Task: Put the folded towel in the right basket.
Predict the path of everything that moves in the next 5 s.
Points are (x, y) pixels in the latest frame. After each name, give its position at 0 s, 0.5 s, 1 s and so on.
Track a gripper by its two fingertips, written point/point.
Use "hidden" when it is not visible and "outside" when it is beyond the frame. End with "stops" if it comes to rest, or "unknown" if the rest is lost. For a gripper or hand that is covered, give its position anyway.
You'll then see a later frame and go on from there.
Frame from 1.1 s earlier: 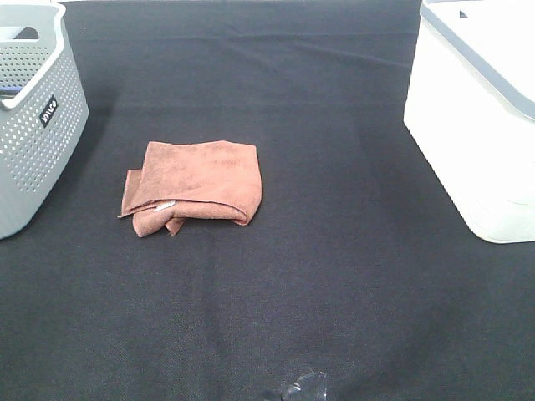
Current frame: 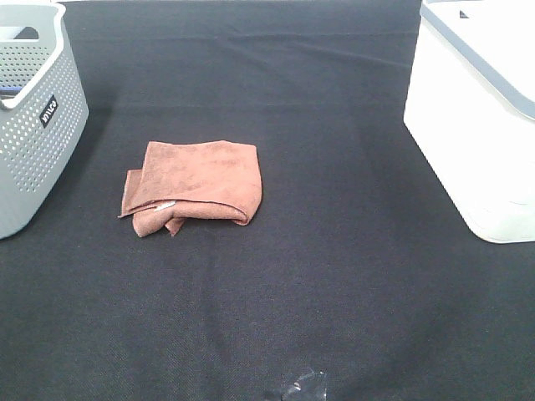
black robot gripper: outside outside outside outside outside outside outside outside (388, 15)/(465, 47) (323, 72)/(386, 102) (249, 139)/(296, 165)

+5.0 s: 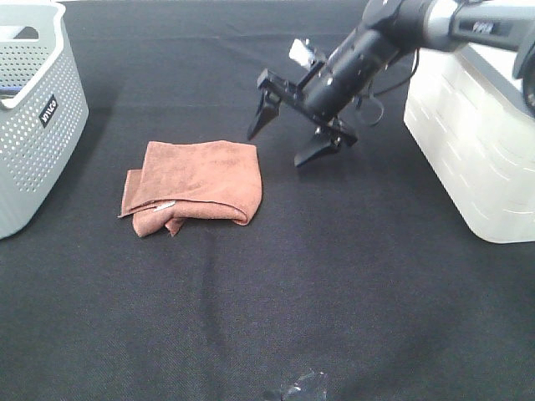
folded salmon-brown towel: (195, 185) (194, 186) (184, 186) (175, 189) (210, 128) (374, 11) hidden (529, 87) hidden hidden hidden
black robot gripper: (249, 139)/(296, 165) (237, 156)/(280, 184) (174, 162)/(217, 189) (183, 181)/(201, 189) (211, 116)/(220, 120) outside outside outside outside outside outside

